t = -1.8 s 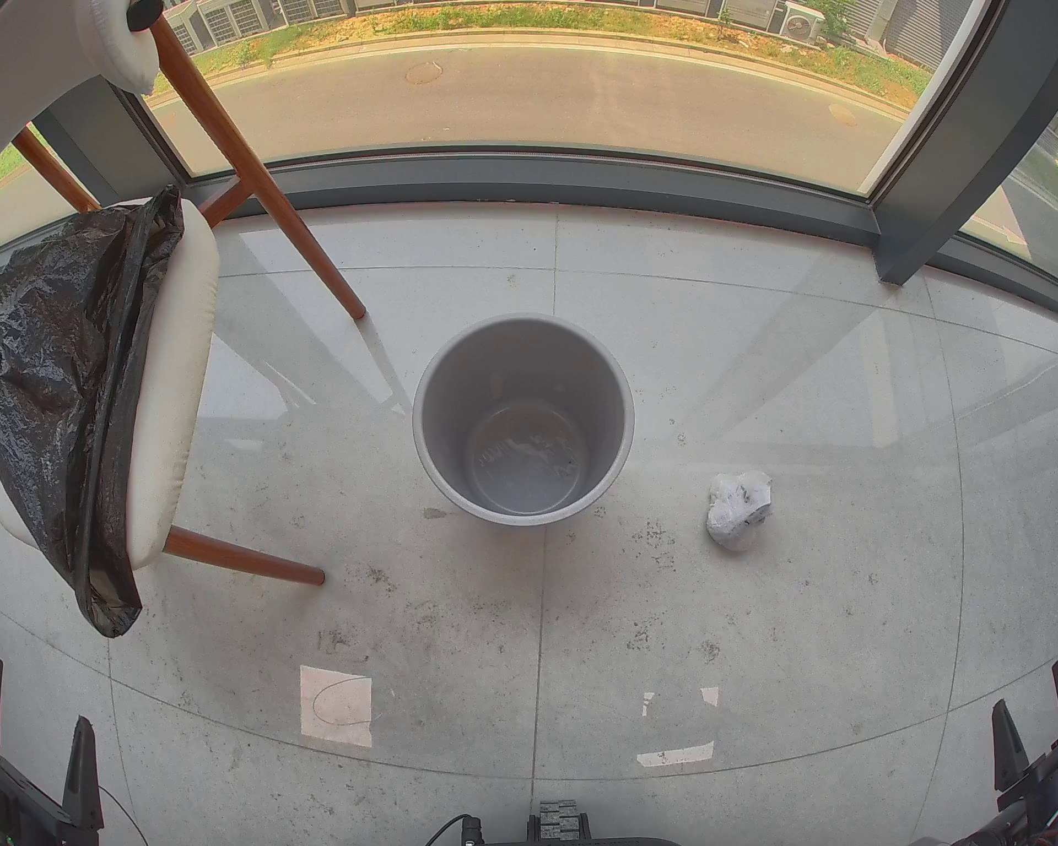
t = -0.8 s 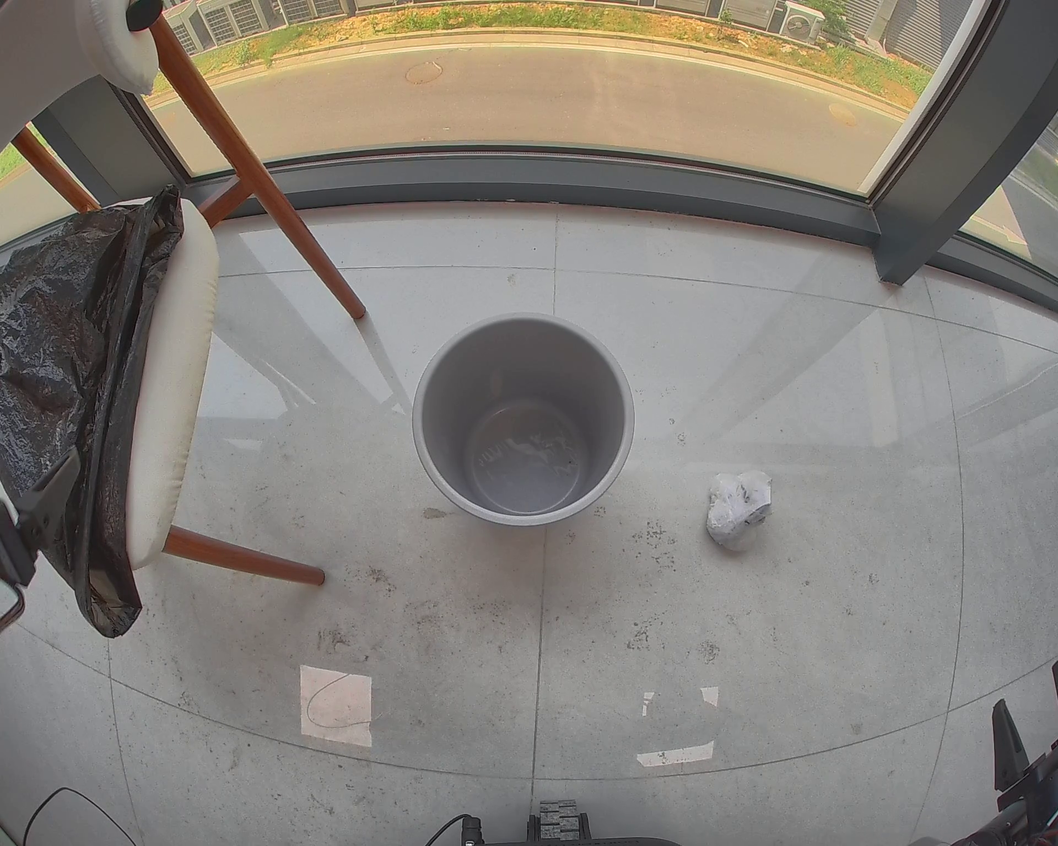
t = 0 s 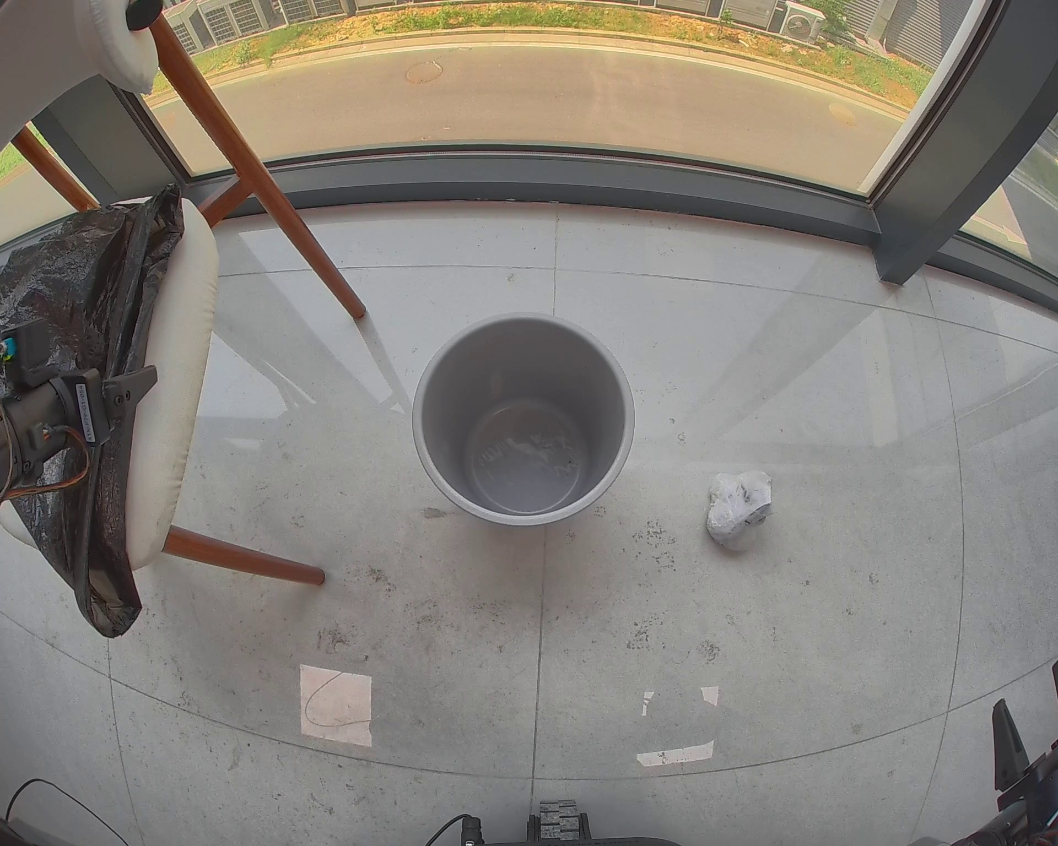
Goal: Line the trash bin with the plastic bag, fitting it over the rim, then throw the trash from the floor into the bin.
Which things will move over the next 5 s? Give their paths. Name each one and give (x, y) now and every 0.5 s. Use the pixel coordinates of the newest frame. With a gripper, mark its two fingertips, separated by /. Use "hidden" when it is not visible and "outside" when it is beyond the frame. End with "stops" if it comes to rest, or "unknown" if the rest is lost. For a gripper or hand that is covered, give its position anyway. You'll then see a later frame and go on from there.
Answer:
black plastic bag: (79, 380) (79, 380) (72, 380) (71, 384) (86, 392) (165, 370) (338, 357) (400, 338) (414, 311) (430, 311) (450, 355)
robot's left gripper: (80, 379)/(152, 373) (98, 373)/(161, 368) (118, 380)/(122, 380) (104, 345)/(107, 342) (121, 310)/(123, 307) (172, 352)/(169, 350) (252, 368)/(247, 367) (344, 341)/(342, 339) (341, 246)/(340, 242) (407, 246)/(409, 242) (425, 331)/(428, 328)

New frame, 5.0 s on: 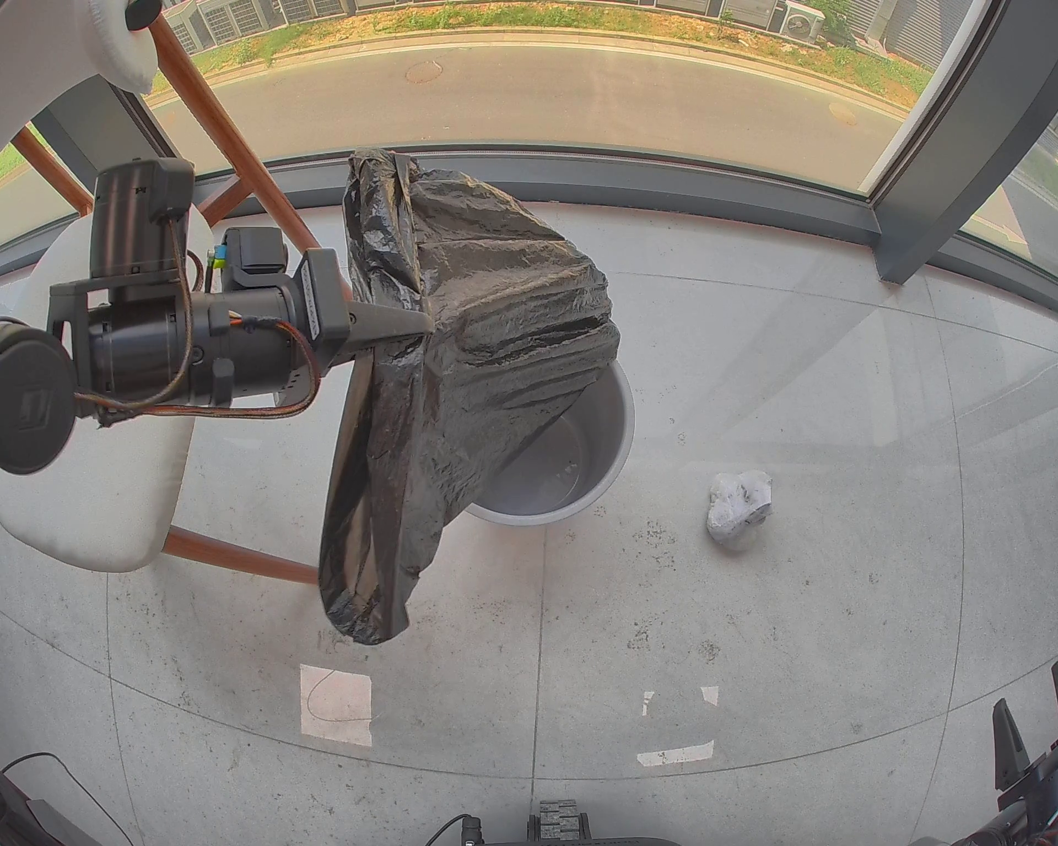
black plastic bag: (450, 355) (391, 368) (403, 409) (434, 429) (447, 436) (458, 453) (470, 500) (474, 518) (488, 530) (492, 529) (511, 534)
gray trash bin: (522, 420) (522, 420) (522, 420) (522, 420) (523, 449) (524, 497) (524, 528) stops
crumpled white trash: (739, 511) (739, 511) (739, 511) (739, 511) (740, 532) (742, 567) (742, 588) stops
robot's left gripper: (425, 331)/(428, 328) (340, 338)/(344, 334) (413, 402)/(418, 400) (438, 402)/(443, 402) (462, 396)/(467, 396) (496, 409)/(502, 411) (515, 512)/(521, 516) (508, 546)/(511, 552) (506, 583)/(508, 589) stops
robot's right gripper: (1001, 701)/(1054, 669) (1001, 702)/(1054, 669) (1001, 701)/(1054, 669) (1001, 701)/(1054, 669) (1001, 701)/(1054, 669) (998, 704)/(1052, 671) (1042, 649)/outside (964, 545)/(997, 544) (663, 445)/(754, 470) (579, 454)/(678, 475) (601, 467)/(630, 472)

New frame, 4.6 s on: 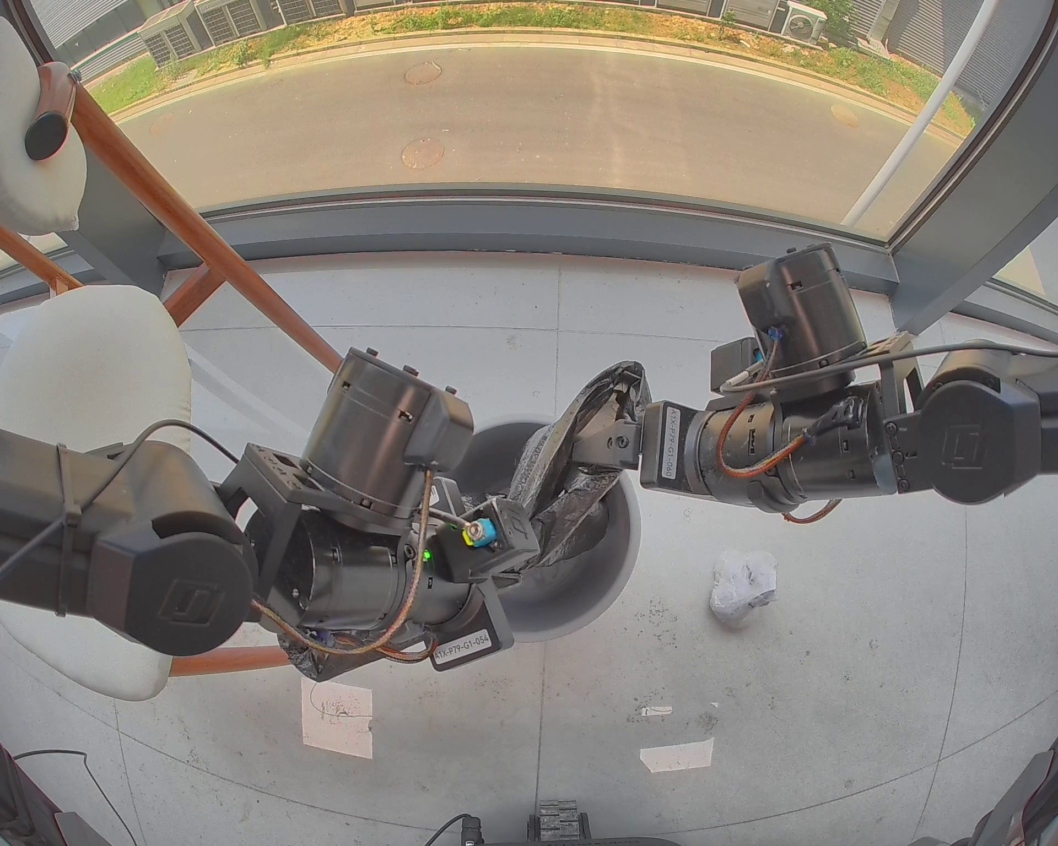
black plastic bag: (493, 529) (516, 535) (539, 542) (562, 549) (563, 551) (564, 553) (558, 547) (519, 504) (534, 512) (550, 520) (555, 520)
robot's left gripper: (512, 574)/(514, 581) (513, 584)/(516, 591) (559, 591)/(562, 596) (548, 568)/(626, 641) (570, 566)/(646, 635) (583, 570)/(620, 601) (577, 562)/(581, 565) (488, 444)/(493, 445) (511, 499)/(516, 501) (548, 512)/(553, 514) (496, 451)/(500, 452)
robot's right gripper: (579, 456)/(678, 477) (608, 465)/(616, 466) (632, 454)/(636, 454) (647, 468)/(650, 468) (653, 463)/(656, 463) (652, 459)/(655, 459) (655, 469)/(659, 469) (641, 429)/(644, 429) (675, 454)/(678, 454) (669, 446)/(672, 445) (644, 401)/(663, 394)

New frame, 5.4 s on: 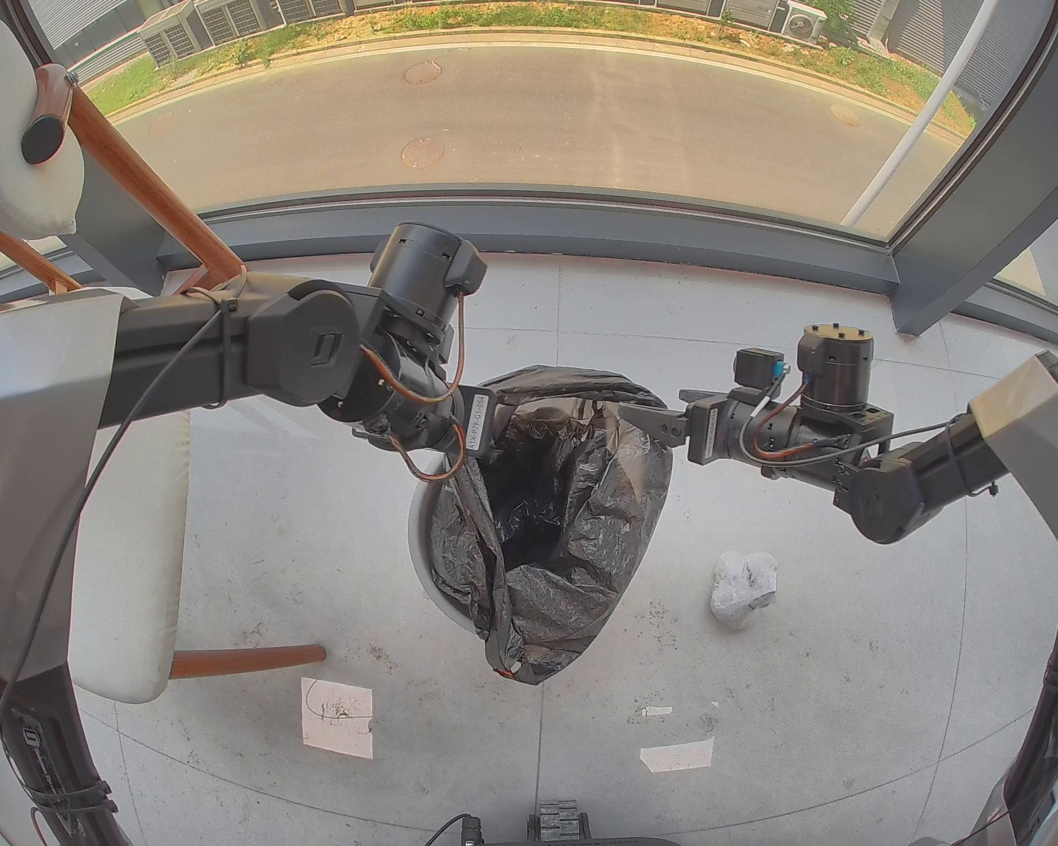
black plastic bag: (549, 511) (536, 516) (527, 520) (531, 519) (531, 519) (533, 520) (525, 527) (517, 535) (515, 539) (514, 534) (513, 516)
robot's left gripper: (448, 433)/(453, 434) (387, 453)/(391, 454) (326, 471)/(401, 479) (363, 508)/(461, 514) (423, 553)/(522, 543) (476, 558)/(492, 556) (370, 582)/(375, 582) (338, 593)/(390, 591) (313, 615)/(403, 613) (307, 562)/(389, 550) (299, 484)/(376, 454)
robot's right gripper: (621, 410)/(680, 398) (684, 404)/(739, 402) (718, 387)/(772, 388) (731, 394)/(784, 394) (732, 401)/(785, 400) (731, 404)/(785, 403) (740, 415)/(792, 413) (747, 415)/(799, 414) (753, 438)/(805, 433) stops

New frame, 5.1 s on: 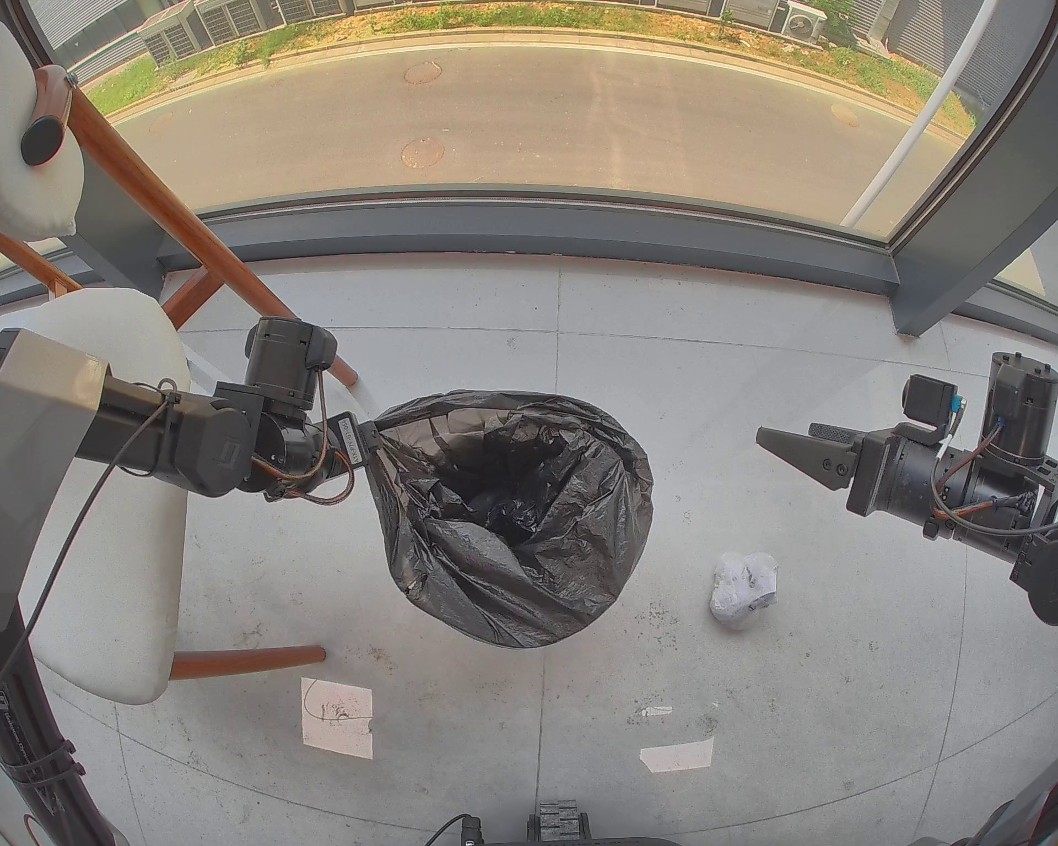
black plastic bag: (512, 512) (516, 525) (516, 525) (516, 511) (513, 450) (512, 438) (512, 436) (506, 401) (503, 376) stops
gray trash bin: (532, 519) (534, 522) (534, 522) (534, 509) (531, 449) (529, 437) (529, 435) (522, 401) (517, 378) stops
crumpled white trash: (742, 590) (742, 590) (742, 590) (742, 581) (739, 535) (739, 527) (739, 525) (734, 499) (732, 481) (733, 479) (730, 461)
robot's left gripper: (298, 478)/(376, 448) (313, 537)/(395, 514) (322, 505)/(408, 475) (331, 500)/(422, 480) (311, 435)/(407, 428) (298, 431)/(392, 427) (296, 441)/(387, 438) (283, 423)/(373, 425) (267, 422)/(357, 424) stops
robot's right gripper: (760, 437)/(811, 433) (763, 439)/(814, 435) (793, 454)/(846, 454) (800, 494)/(856, 497) (756, 472)/(814, 477) (728, 467)/(786, 469) (722, 487)/(778, 489) (711, 481)/(767, 482) (714, 472)/(769, 475) (718, 447)/(772, 452) (741, 455)/(749, 456)

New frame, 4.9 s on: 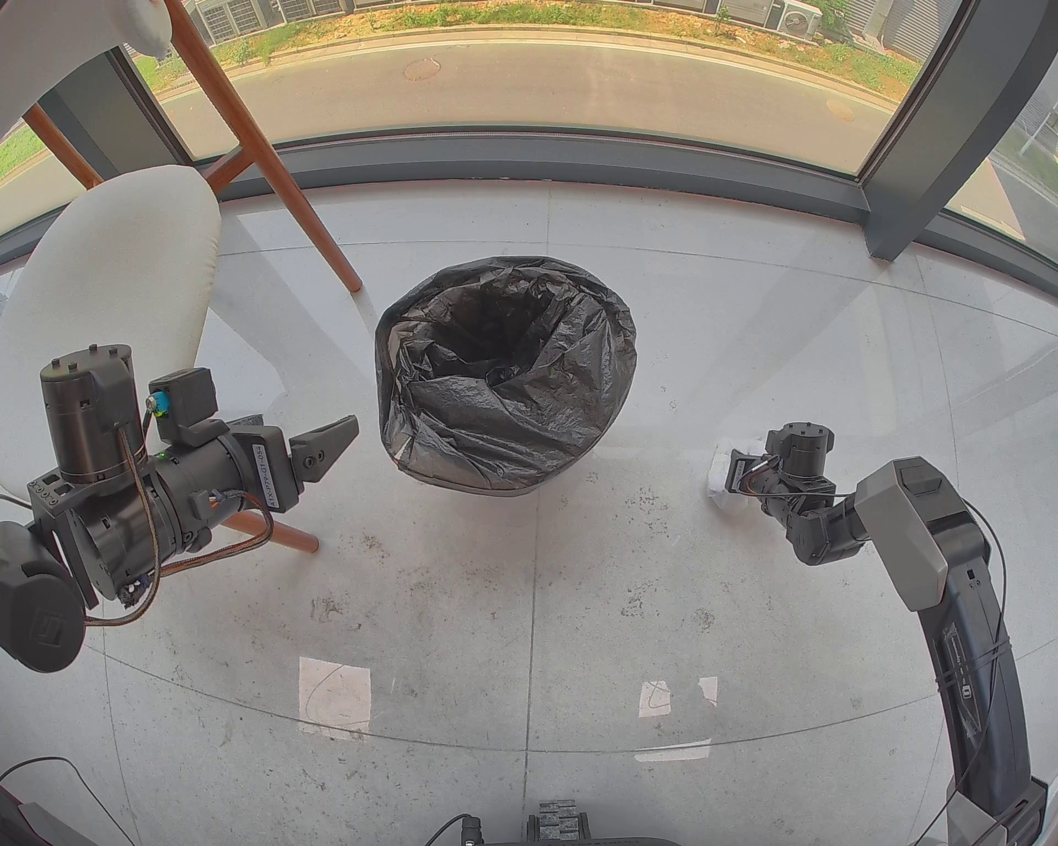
crumpled white trash: (737, 476) (686, 368) (606, 313) (519, 347) (499, 378) stops
robot's left gripper: (263, 424)/(353, 425) (261, 423)/(350, 424) (258, 420)/(348, 421) (252, 421)/(341, 422) (187, 447)/(270, 445) (80, 600)/(156, 617) (63, 690)/(133, 722) (116, 735)/(196, 812) (88, 720)/(169, 782) (44, 705)/(114, 734) (61, 713)/(141, 761)
robot's right gripper: (739, 456)/(750, 457) (747, 354)/(754, 356) (593, 231)/(606, 236) (532, 179)/(611, 214) (666, 267)/(743, 297) (974, 398)/(1022, 418) (1011, 617)/outside (990, 707)/(1047, 671) stops

